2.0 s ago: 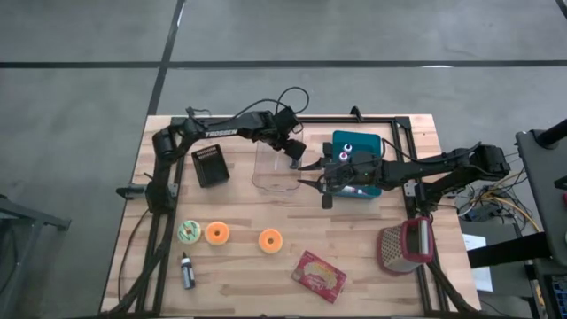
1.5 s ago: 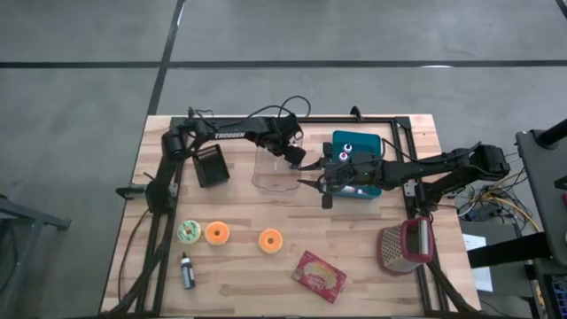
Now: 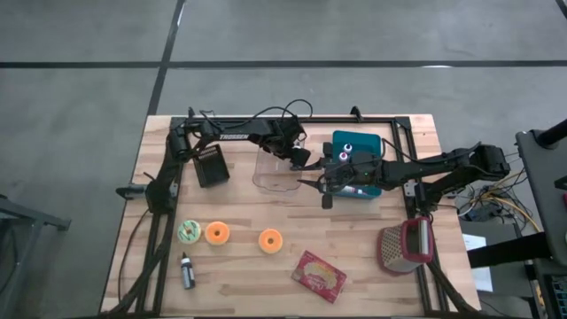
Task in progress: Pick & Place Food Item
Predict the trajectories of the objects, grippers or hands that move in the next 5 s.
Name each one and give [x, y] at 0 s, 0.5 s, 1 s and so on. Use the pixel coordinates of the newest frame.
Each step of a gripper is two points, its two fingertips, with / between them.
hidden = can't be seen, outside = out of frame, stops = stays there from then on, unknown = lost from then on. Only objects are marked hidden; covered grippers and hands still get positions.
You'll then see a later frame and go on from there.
dark food coloring bottle: [294, 156] [293, 157] [292, 157] [292, 157] [290, 154] [288, 145] [284, 136] [279, 130] [276, 161] [279, 177] [279, 177]
robot's left gripper: [291, 158]/[298, 161] [290, 159]/[297, 162] [291, 160]/[295, 161] [290, 158]/[294, 160] [288, 156]/[292, 158] [286, 147]/[290, 148] [284, 138]/[288, 140] [276, 133]/[279, 136] [273, 162]/[273, 167] [276, 176]/[276, 182] [276, 177]/[276, 182]

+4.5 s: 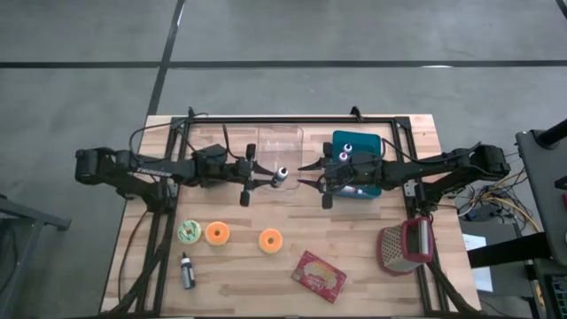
robot's right gripper: [298, 179]/[298, 170] [297, 179]/[298, 170] [297, 180]/[297, 171] [292, 174]/[293, 165] [275, 173]/[276, 164] [274, 170]/[274, 166] stops

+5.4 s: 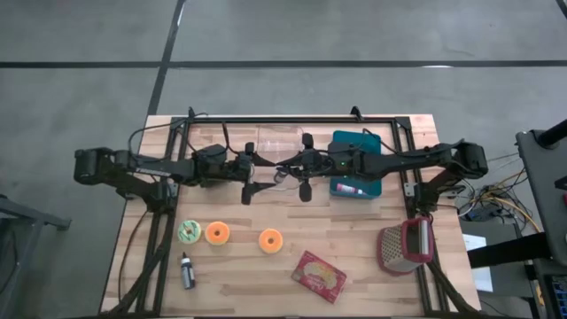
dark food coloring bottle: [282, 174] hidden hidden hidden [343, 168] [342, 168] [342, 167] [342, 167] hidden hidden hidden
robot's left gripper: [276, 167]/[276, 185] [275, 163]/[275, 182] [274, 163]/[275, 182] [274, 164]/[275, 182] [274, 164]/[275, 182] [274, 164]/[275, 182] [274, 163]/[275, 182] [274, 163]/[275, 182] [274, 164]/[275, 182] [273, 168]/[273, 186] [268, 181]/[268, 197]
robot's right gripper: [277, 166]/[277, 164] [313, 144]/[313, 143] [329, 147]/[331, 146] [341, 156]/[342, 155] [343, 163]/[344, 162] [343, 166]/[344, 165] [341, 168]/[344, 165] [340, 169]/[345, 164] [332, 161]/[337, 156] [319, 181]/[320, 173] [319, 188]/[320, 181]

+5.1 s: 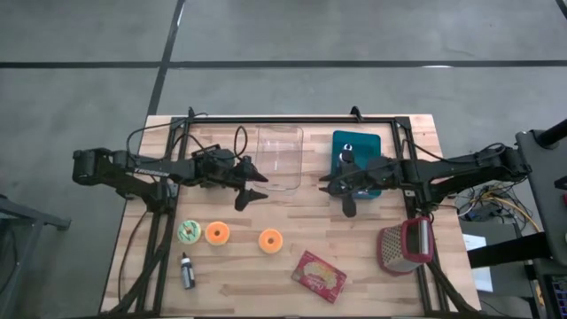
robot's left gripper: [268, 182]/[268, 197] [265, 188]/[268, 197] [270, 166]/[272, 177] [245, 188]/[248, 203] [233, 199]/[240, 213] [245, 229]/[246, 249] [244, 249]/[236, 271] [239, 247]/[232, 268] [239, 232]/[244, 247] [240, 219]/[246, 232] [240, 218]/[247, 230]

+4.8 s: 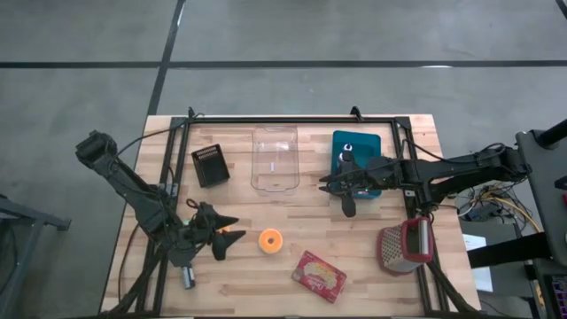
robot's left gripper: [240, 219]/[246, 232] [240, 217]/[247, 228] [217, 233]/[233, 238] [190, 260]/[211, 259] [178, 273]/[198, 269] [178, 274]/[195, 271] [179, 270]/[196, 267] [182, 267]/[197, 264] [187, 268]/[195, 267] [187, 269]/[197, 267] [200, 257]/[209, 257]

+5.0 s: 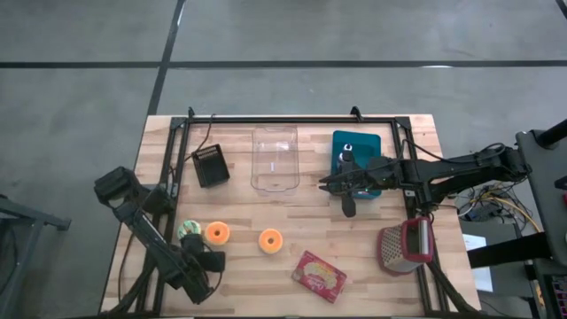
gray-labeled food coloring bottle: hidden [228, 241] [245, 226] [265, 209] [285, 193] [292, 178] [290, 190] [287, 197] stops
robot's left gripper: [200, 257]/[209, 257] [232, 237]/[239, 241] [247, 215]/[255, 224] [263, 199]/[270, 207] [287, 185]/[293, 194] [293, 167]/[298, 176] [296, 187]/[296, 196] [294, 193]/[293, 203] stops

